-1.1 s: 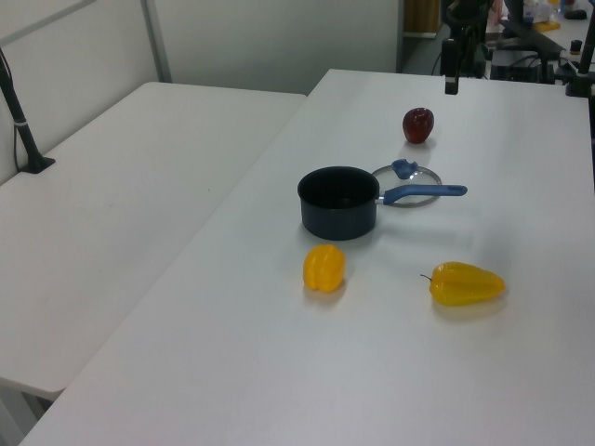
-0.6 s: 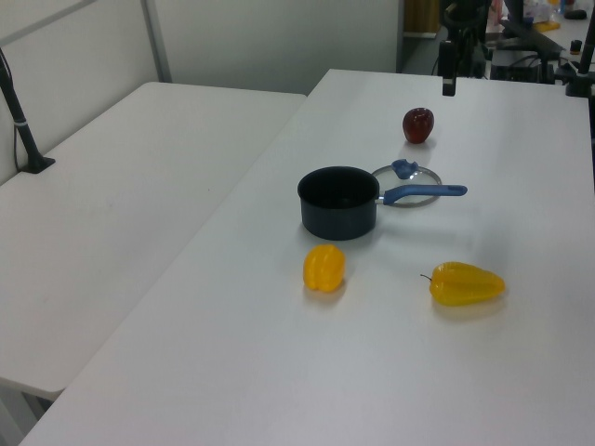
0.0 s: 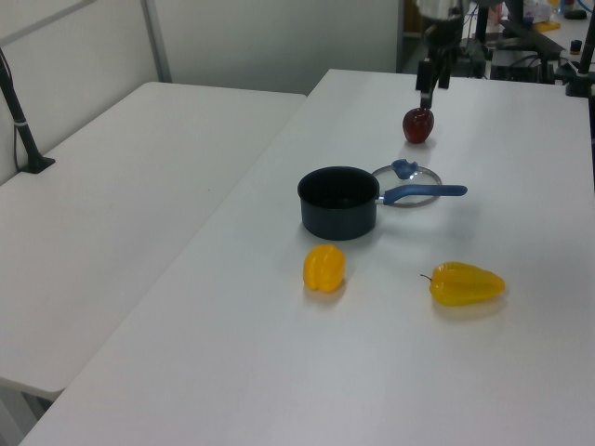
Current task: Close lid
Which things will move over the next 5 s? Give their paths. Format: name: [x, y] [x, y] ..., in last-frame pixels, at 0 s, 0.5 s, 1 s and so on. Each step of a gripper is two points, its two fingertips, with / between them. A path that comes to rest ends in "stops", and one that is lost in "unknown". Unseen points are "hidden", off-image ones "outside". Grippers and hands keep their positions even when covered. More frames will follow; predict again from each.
glass lid with blue knob: [406, 184] [406, 184] [406, 184] [406, 183] [406, 170] [394, 145] [363, 138] [341, 153] [343, 168] [348, 171] [347, 175]
gripper: [442, 91]/[425, 109] [430, 127]/[416, 145] [420, 153]/[406, 171] [414, 161]/[403, 176] [411, 160]/[402, 172] [406, 113]/[396, 124] [367, 117]/[361, 130] [350, 135]/[345, 149] [355, 148]/[351, 162] [356, 149]/[352, 163] [354, 154]/[350, 168]

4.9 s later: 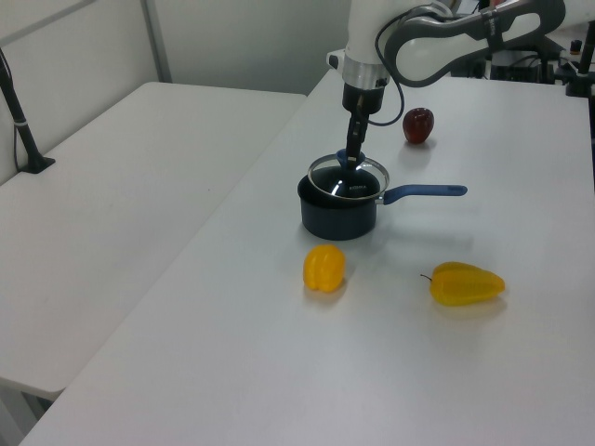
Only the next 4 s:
glass lid with blue knob: [348, 176] [344, 174] [340, 175] [338, 176] [338, 180] [338, 182] stops
gripper: [355, 154]/[351, 168] [352, 152]/[347, 166] [347, 154]/[342, 167] [346, 155]/[342, 168] [345, 158]/[341, 172] [345, 159]/[341, 173] [346, 158]/[341, 174] [350, 145]/[343, 166] [429, 90]/[419, 113]

